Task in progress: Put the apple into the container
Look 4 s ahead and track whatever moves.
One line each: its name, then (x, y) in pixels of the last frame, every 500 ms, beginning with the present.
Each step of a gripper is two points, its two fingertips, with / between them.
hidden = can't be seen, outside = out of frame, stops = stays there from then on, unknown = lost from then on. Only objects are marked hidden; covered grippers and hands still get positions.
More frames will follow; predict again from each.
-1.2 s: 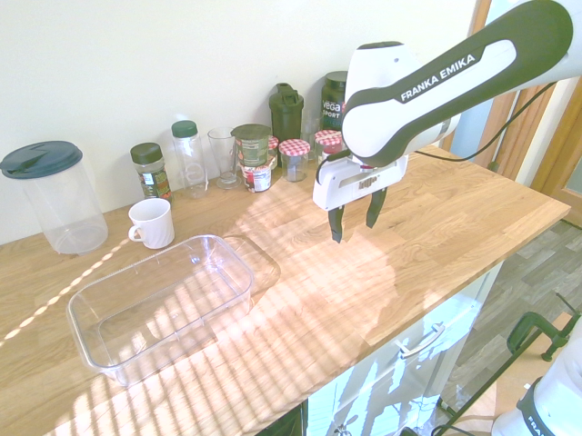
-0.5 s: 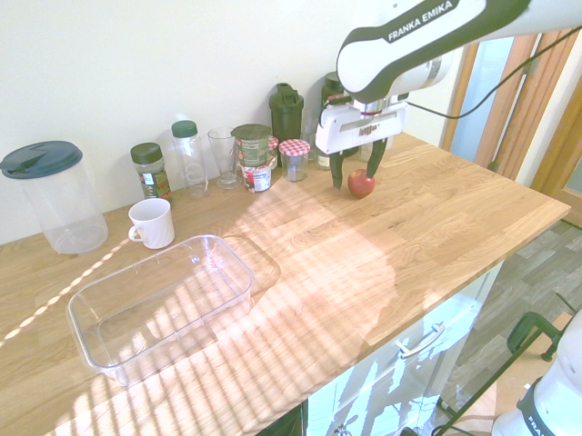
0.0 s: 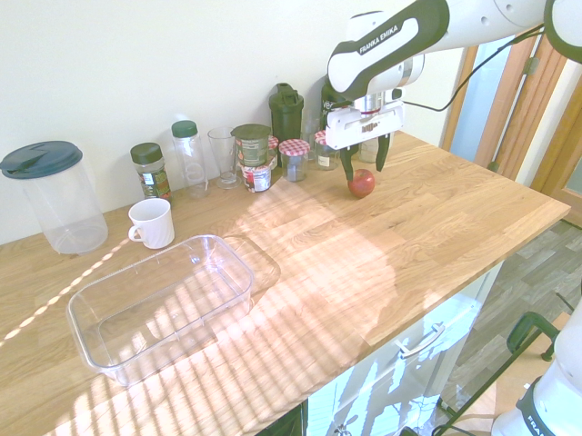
red apple: (361, 183) (361, 183) (362, 183) (359, 180) (306, 157) (222, 187) (194, 223) (195, 250) (195, 276)
robot gripper: (350, 181)/(379, 171) (349, 188)/(377, 178) (350, 192)/(375, 182) (348, 190)/(373, 181) (294, 171)/(324, 160) (208, 207)/(243, 189) (178, 244)/(215, 222) (179, 270)/(216, 246) (179, 296)/(216, 270)

